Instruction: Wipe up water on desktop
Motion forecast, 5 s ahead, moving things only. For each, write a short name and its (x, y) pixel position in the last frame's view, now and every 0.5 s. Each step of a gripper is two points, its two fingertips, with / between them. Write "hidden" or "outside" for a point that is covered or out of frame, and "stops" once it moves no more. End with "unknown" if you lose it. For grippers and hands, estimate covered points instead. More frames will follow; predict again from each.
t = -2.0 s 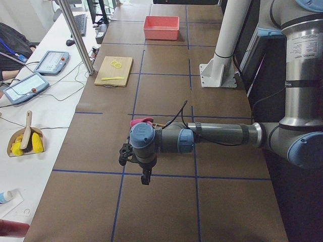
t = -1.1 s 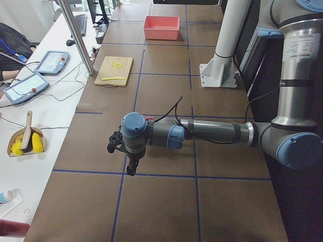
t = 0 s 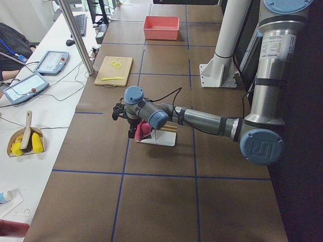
pink cloth: (142, 129) (142, 129) (142, 129) (142, 127) (141, 125) (137, 117) (134, 97) (139, 76) (147, 59) (152, 52) (154, 50)
robot's left gripper: (133, 137)/(137, 123) (135, 131)/(138, 118) (136, 129)/(138, 120) (137, 125)/(137, 124) (137, 123)/(137, 123) (134, 113)/(134, 112) (129, 92)/(129, 92) (137, 69)/(137, 69) (145, 53)/(145, 52) (151, 46)/(150, 46) (154, 42)/(153, 41)
robot's right gripper: (162, 5)/(161, 1) (162, 5)/(162, 1) (163, 5)/(162, 2) (163, 5)/(162, 2) (163, 5)/(162, 2) (162, 5)/(161, 2) (157, 8)/(155, 4) (151, 17)/(145, 13) (150, 27)/(142, 24) (152, 38)/(144, 34) (157, 43)/(148, 39)

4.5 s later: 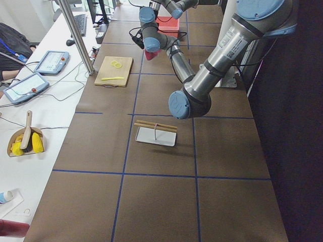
pink cloth: (152, 52) (154, 50) (155, 48) (155, 47) (155, 46) (155, 46) (156, 46) (156, 46) (157, 46) (157, 46) (157, 48)
robot's left gripper: (150, 46)/(150, 46) (153, 42)/(153, 41) (154, 41)/(154, 40) (154, 40)/(154, 39) (154, 39)/(154, 39) (154, 40)/(154, 40) (155, 46)/(151, 41) (151, 62)/(146, 50) (147, 75)/(146, 63) (137, 101)/(141, 89) (128, 149)/(135, 134)
robot's right gripper: (152, 38)/(144, 34) (157, 43)/(148, 39) (161, 46)/(151, 42) (162, 48)/(152, 43) (160, 48)/(154, 46) (158, 47)/(158, 47) (158, 47)/(157, 47) (156, 46)/(156, 46) (156, 44)/(156, 44) (158, 40)/(158, 40) (159, 40)/(159, 40)

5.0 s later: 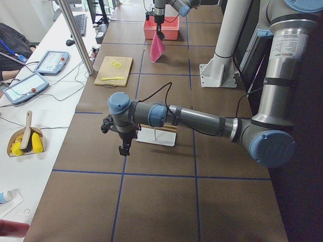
pink cloth: (157, 48) (158, 50) (159, 54) (159, 62) (159, 70) (160, 67) (160, 60) (160, 53) (159, 50) (157, 48) (154, 46)
robot's left gripper: (128, 153)/(135, 138) (133, 174)/(139, 156) (133, 175)/(139, 157) (134, 175)/(139, 157) (134, 174)/(139, 156) (134, 172)/(140, 155) (134, 172)/(140, 154) (134, 172)/(140, 154) (135, 172)/(140, 155) (139, 176)/(144, 158) (144, 181)/(150, 163)
robot's right gripper: (159, 40)/(159, 40) (160, 40)/(160, 39) (166, 48)/(166, 48) (163, 66)/(163, 66) (161, 75)/(161, 75) (163, 65)/(163, 65) (167, 49)/(167, 49) (166, 43)/(166, 43) (164, 53)/(164, 53) (162, 55)/(162, 55) (158, 48)/(158, 48)

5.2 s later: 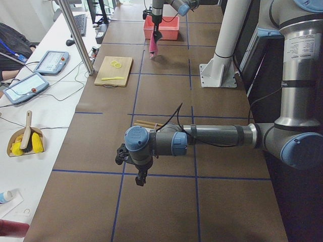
pink cloth: (153, 45) (154, 25) (156, 11) (157, 9) (159, 14) (160, 24) (160, 28) stops
robot's left gripper: (144, 182)/(150, 164) (143, 180)/(149, 162) (142, 179)/(148, 161) (141, 178)/(148, 160) stops
robot's right gripper: (157, 39)/(157, 39) (157, 17)/(157, 17) (160, 2)/(160, 2) (162, 0)/(162, 0) (162, 1)/(162, 0) (162, 2)/outside (165, 2)/outside (171, 2)/outside stops

